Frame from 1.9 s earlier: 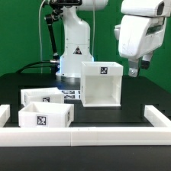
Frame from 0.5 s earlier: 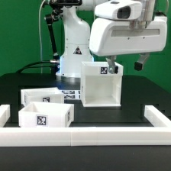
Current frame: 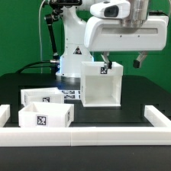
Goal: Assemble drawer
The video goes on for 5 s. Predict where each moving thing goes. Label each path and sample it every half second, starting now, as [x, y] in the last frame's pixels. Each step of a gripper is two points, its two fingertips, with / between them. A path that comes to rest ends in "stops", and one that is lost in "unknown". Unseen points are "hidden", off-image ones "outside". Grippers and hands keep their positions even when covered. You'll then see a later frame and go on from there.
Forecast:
white drawer housing: [102, 84] [102, 84] [102, 84] [102, 84] [102, 84] [102, 84] [102, 84] [103, 86] [108, 93] [112, 99] [114, 102]
gripper: [110, 66]/[134, 65] [107, 56]/[129, 56] [106, 57]/[129, 57] [108, 63]/[128, 62] [109, 68]/[129, 68] [118, 68]/[120, 68] [119, 68]/[120, 68] [120, 71]/[121, 71] [128, 76]/[129, 76] [132, 80]/[134, 80] [136, 82]/[137, 82]

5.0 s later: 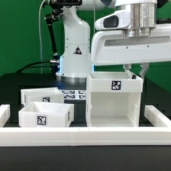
white drawer housing: [114, 102] [113, 100] [119, 99] [123, 99] [129, 100] [136, 102] [141, 104] stops
gripper: [136, 82]/[137, 82] [137, 82]/[139, 82] [141, 83]/[142, 84] [141, 83]/[142, 83] [139, 85]/[140, 85] [144, 88]/[144, 88] [148, 90]/[148, 90] [148, 91]/[149, 91] [140, 81]/[155, 84] [135, 64]/[155, 63] [120, 67]/[148, 65]

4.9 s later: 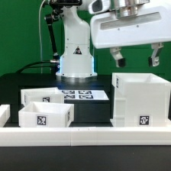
white drawer with knob: [46, 116] [46, 116] [46, 116] [46, 116] [46, 116] [46, 116] [46, 116] [46, 116] [43, 116] [40, 115] [39, 111]
gripper: [127, 66]/[152, 65] [116, 68]/[146, 65] [78, 73]/[108, 71] [58, 83]/[88, 81] [51, 96]/[79, 95] [46, 108]/[74, 108] [48, 111]/[75, 112] [50, 119]/[77, 120] [56, 120]/[72, 120] [63, 120]/[65, 120] [61, 110]/[63, 110]

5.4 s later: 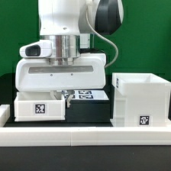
white drawer with knob: [40, 105] [45, 108] [52, 110] [60, 111] [68, 112] [74, 116] [77, 116] [79, 116] [90, 117] [96, 118] [96, 119]
gripper: [61, 108]/[63, 108] [60, 109]/[62, 108] [57, 109]/[58, 108] [57, 108]/[57, 107] [58, 109]/[58, 108] [69, 111]/[69, 111] [72, 112]/[72, 111] [69, 112]/[69, 111] [81, 114]/[80, 113] [83, 115]/[82, 114] [86, 116]/[86, 115]

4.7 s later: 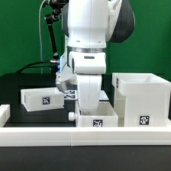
white drawer with knob: [96, 119] [95, 119] [99, 119] [102, 119] [106, 119] [110, 119] [111, 119] stops
gripper: [84, 115]/[83, 115] [84, 116]/[84, 116] [88, 116]/[88, 116] [91, 117]/[91, 116] [92, 117]/[92, 116] [99, 117]/[98, 116] [98, 118]/[97, 115] [101, 111]/[99, 104] [90, 102]/[88, 95] [75, 107]/[73, 99] [66, 112]/[63, 104]

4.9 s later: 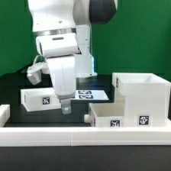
white drawer with knob: [111, 119] [112, 119] [112, 119] [112, 119] [115, 119] [121, 119] [130, 119] [132, 119] stops
gripper: [66, 111]/[63, 103] [78, 120]/[74, 111] [91, 124]/[87, 113] [90, 125]/[86, 113] [95, 125]/[89, 116] [99, 127]/[94, 117] [112, 126]/[105, 116] [103, 126]/[97, 116] [76, 119]/[77, 110] [67, 103]/[72, 97] [65, 104]/[76, 97]

